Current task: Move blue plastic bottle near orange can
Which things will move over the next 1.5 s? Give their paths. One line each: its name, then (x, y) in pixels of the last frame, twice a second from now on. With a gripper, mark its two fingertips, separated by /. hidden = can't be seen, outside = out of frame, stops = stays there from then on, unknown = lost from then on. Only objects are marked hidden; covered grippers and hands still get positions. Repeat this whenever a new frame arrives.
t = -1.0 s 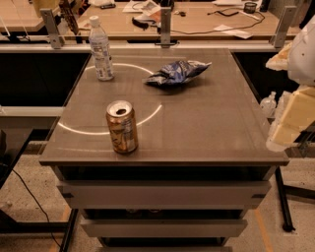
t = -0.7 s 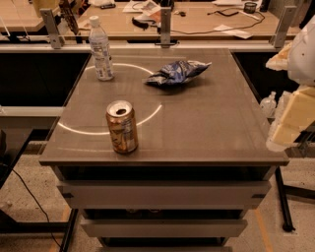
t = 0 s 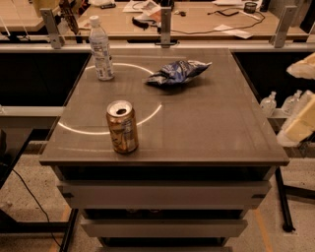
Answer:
robot gripper: (289, 70)/(283, 141) (311, 80)/(297, 134) (313, 81)/(301, 124) (313, 80)/(303, 119)

